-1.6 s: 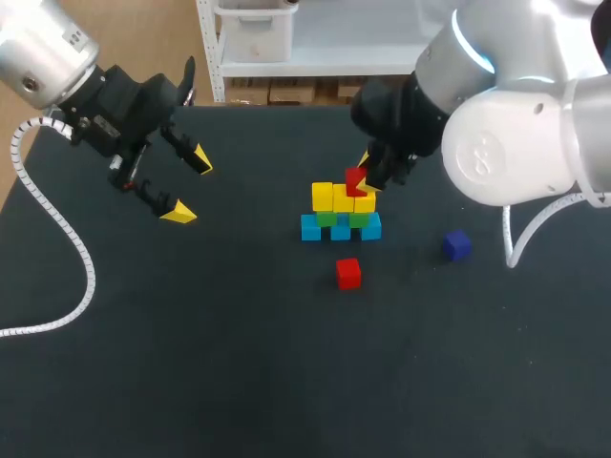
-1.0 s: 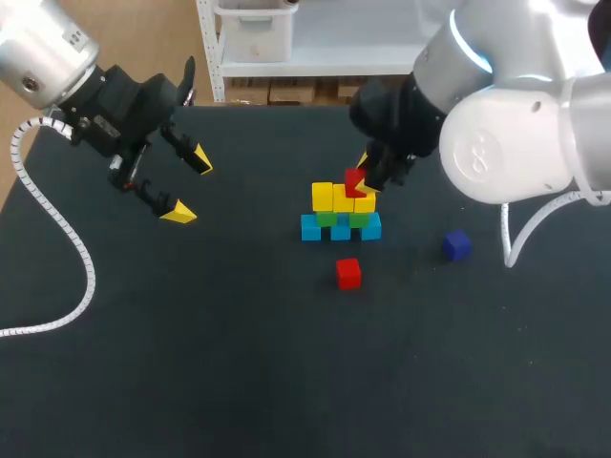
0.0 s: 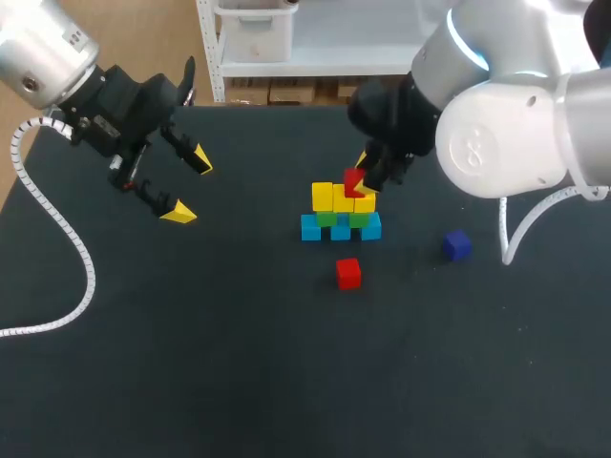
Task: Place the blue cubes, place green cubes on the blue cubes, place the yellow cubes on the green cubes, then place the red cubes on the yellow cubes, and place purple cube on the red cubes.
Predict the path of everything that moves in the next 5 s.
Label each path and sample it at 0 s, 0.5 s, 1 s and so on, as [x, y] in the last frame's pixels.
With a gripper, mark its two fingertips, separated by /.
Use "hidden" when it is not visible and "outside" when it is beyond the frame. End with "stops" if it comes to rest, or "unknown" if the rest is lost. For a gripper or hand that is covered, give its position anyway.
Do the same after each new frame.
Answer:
robot's left gripper: [207, 172]/[191, 217] [207, 172]/[191, 217] [207, 172]/[191, 217] [207, 172]/[191, 217] [207, 172]/[191, 217] [207, 172]/[191, 217] [241, 201]/[230, 247] [308, 248]/[308, 302] [340, 254]/[344, 303] [345, 256]/[352, 304] [338, 253]/[347, 300]
robot's right gripper: [361, 190]/[362, 171] [361, 195]/[364, 163] [392, 190]/[397, 146] [460, 209]/[453, 163] [523, 232]/[510, 185] [538, 227]/[522, 180] stops

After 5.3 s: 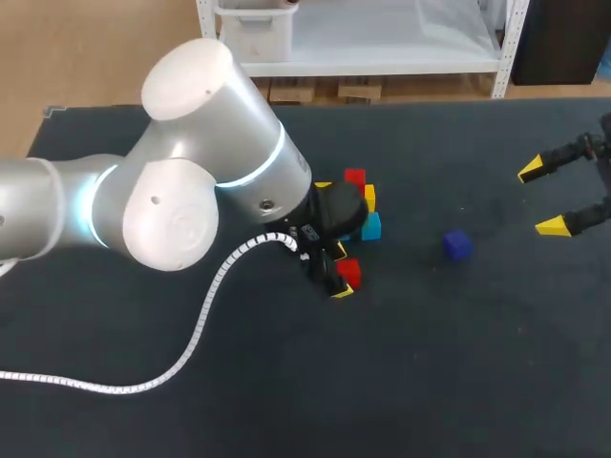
red cube: [348, 274] [351, 277] [345, 280] [309, 232] [294, 187] [304, 178] [313, 177] [323, 178] [327, 180] [332, 182] [333, 183]
robot's left gripper: [339, 258]/[346, 292] [344, 264]/[347, 279] [339, 264]/[340, 280] [299, 217]/[301, 233] [288, 172]/[287, 187] [298, 163]/[297, 178] [308, 163]/[307, 177] [320, 165]/[319, 179] [322, 166]/[321, 179] [327, 168]/[326, 181] [329, 169]/[327, 182]

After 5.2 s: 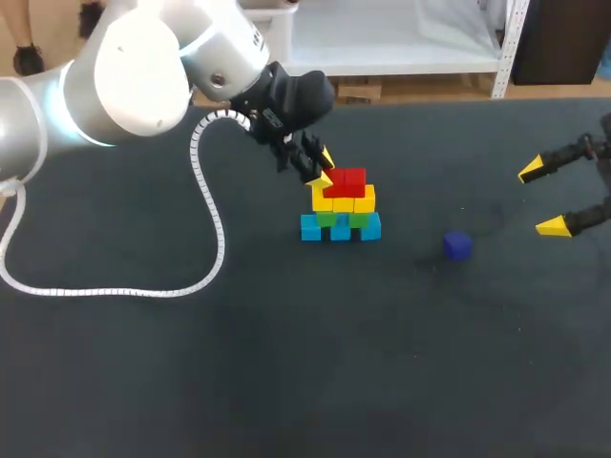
robot's left gripper: [328, 170]/[327, 183] [329, 170]/[327, 183] [329, 163]/[326, 190] [322, 148]/[318, 188] [260, 157]/[255, 198] [206, 169]/[194, 215] [185, 170]/[167, 217] [172, 164]/[158, 210] stops
robot's right gripper: [537, 227]/[522, 180] [537, 227]/[522, 180] [537, 227]/[522, 180] [537, 227]/[522, 180] [537, 227]/[522, 180] [537, 227]/[522, 180] [537, 227]/[522, 180] [537, 227]/[522, 180] [537, 227]/[522, 180] [530, 238]/[506, 189] [540, 236]/[509, 188]

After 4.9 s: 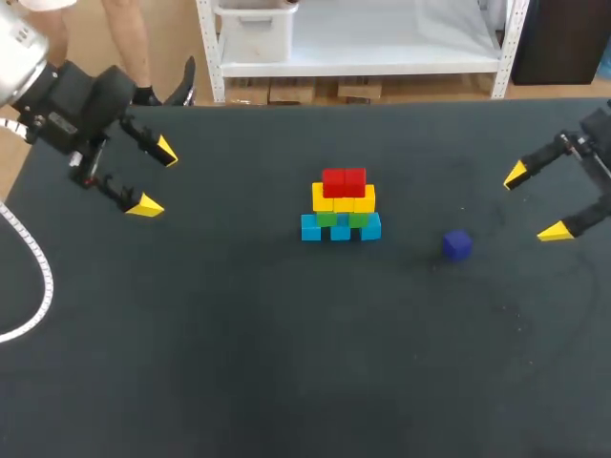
purple cube: [457, 245] [457, 245] [457, 245] [457, 245] [457, 245] [457, 245] [457, 245] [457, 245] [457, 245] [457, 243] [456, 226]
robot's right gripper: [537, 235]/[507, 187] [559, 241]/[520, 193] [557, 242]/[517, 193] [559, 244]/[519, 194] [549, 251]/[510, 201] [531, 265]/[495, 215] [497, 257]/[464, 210] [479, 254]/[446, 210] [478, 257]/[447, 216] [467, 251]/[451, 229] [466, 231]/[459, 217]

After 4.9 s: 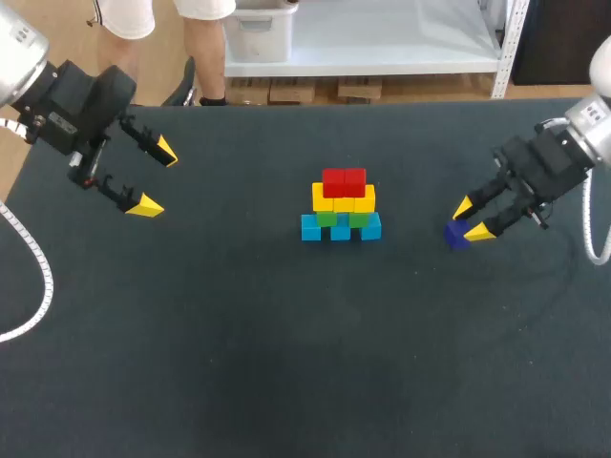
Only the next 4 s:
purple cube: [458, 234] [445, 195] [399, 166] [361, 157] [348, 161] [346, 165] stops
robot's right gripper: [465, 238]/[456, 223] [456, 200]/[451, 184] [407, 170]/[405, 153] [359, 159]/[357, 142] [351, 166]/[350, 149] [350, 169]/[349, 153] stops

